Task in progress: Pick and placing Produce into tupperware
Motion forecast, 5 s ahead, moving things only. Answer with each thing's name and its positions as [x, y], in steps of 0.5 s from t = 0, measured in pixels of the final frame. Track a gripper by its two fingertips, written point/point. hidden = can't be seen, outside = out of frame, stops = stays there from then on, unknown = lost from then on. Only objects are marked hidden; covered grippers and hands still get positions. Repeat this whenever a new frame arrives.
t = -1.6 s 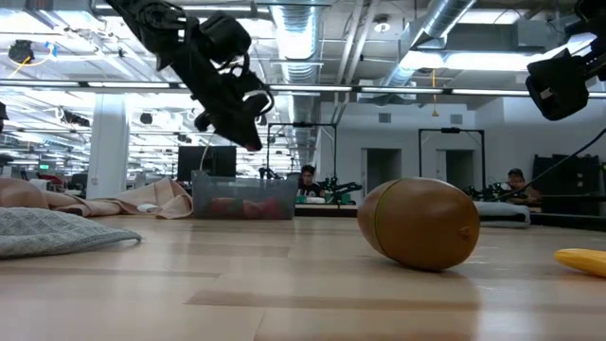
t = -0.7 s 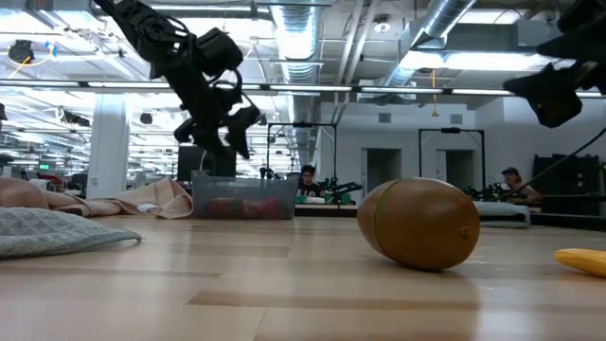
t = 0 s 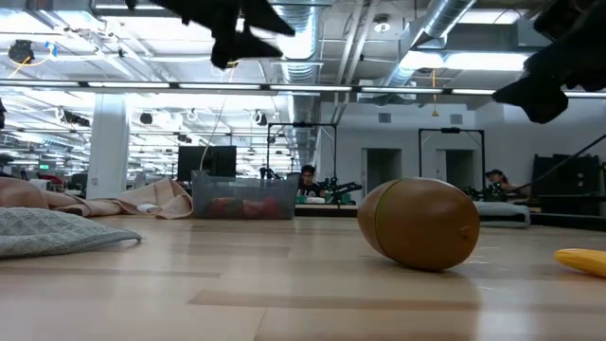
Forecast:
robot's left gripper: [282, 57]/[293, 39] [270, 19]/outside outside outside outside outside outside outside outside outside outside
robot's right gripper: [525, 67]/[495, 97] [474, 54]/[463, 81] [450, 22]/[450, 59] outside/[479, 39] outside/[561, 30] outside/[599, 49] [568, 45]/[580, 95] outside outside outside outside

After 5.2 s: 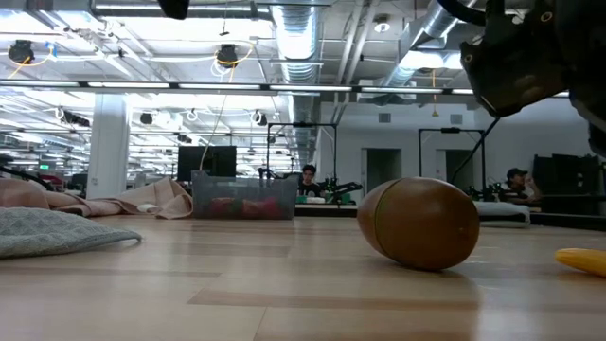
yellow toy corn: [593, 262] [583, 262] [478, 177] [393, 97] [327, 37] [285, 45] [274, 92] [263, 139] hidden hidden hidden
robot's right gripper: outside outside [509, 202]/[510, 202] [394, 111]/[396, 112] [329, 30]/[331, 33] [287, 48]/[289, 50] [261, 89]/[263, 91] [256, 149]/[259, 151] [246, 144]/[258, 156] [274, 72]/[289, 93] outside/[353, 28]

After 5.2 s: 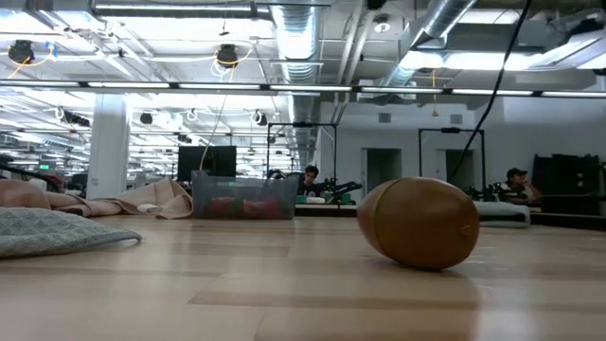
robot's right gripper: outside/[372, 13] [421, 82]/[413, 102] [379, 94]/[377, 114] [393, 80]/[376, 110] [400, 101]/[381, 116] outside/[363, 55] [427, 45]/[366, 107] [353, 104]/[367, 121] [380, 157]/[404, 148] [396, 160]/[418, 152] outside/[410, 65]

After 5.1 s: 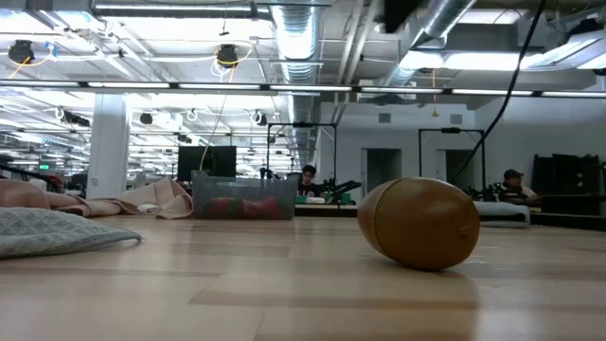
brown toy kiwi: [419, 224] [419, 224] [419, 224] [419, 224] [419, 223] [420, 223] [420, 223] [419, 223] [406, 221] [347, 211] [281, 176]
robot's right gripper: outside/[394, 41] [374, 21]/[394, 87] outside/[432, 64] [403, 55]/[422, 122] [424, 155]/[437, 174] [406, 193]/[422, 202] [385, 189]/[406, 202] [426, 252]/[435, 251] [418, 249]/[425, 250] [341, 233]/[362, 238] [270, 185]/[292, 199]

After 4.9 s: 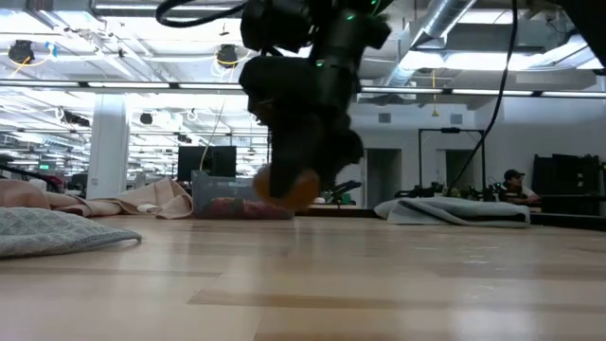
brown toy kiwi: [287, 187] [259, 133] [258, 135] [264, 149] hidden hidden hidden hidden hidden hidden hidden
robot's right gripper: [279, 196]/[302, 208] [242, 131]/[261, 149] [252, 115]/[268, 133] [252, 144]/[268, 160] [245, 139]/[267, 161] [225, 67]/[238, 100] outside outside outside outside outside/[482, 49]

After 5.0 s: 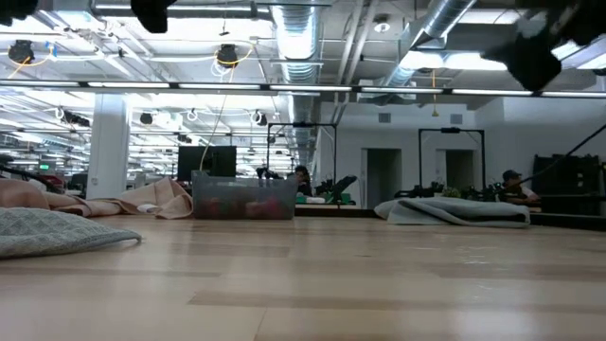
robot's left gripper: outside [222, 18]/outside [197, 62]/[187, 42] [203, 84]/[201, 69] [190, 74]/[186, 57] [170, 85]/[167, 70] [160, 79]/[153, 64] [163, 89]/[161, 77] [166, 92]/[163, 80] stops
robot's right gripper: outside/[482, 49] [546, 2]/[480, 51] [542, 44]/[478, 81] [513, 56]/[466, 85] [551, 33]/[490, 67] [542, 41]/[486, 73] [529, 46]/[479, 76] [501, 69]/[466, 92] [498, 83]/[463, 106] [507, 69]/[468, 92] [506, 56]/[475, 80]

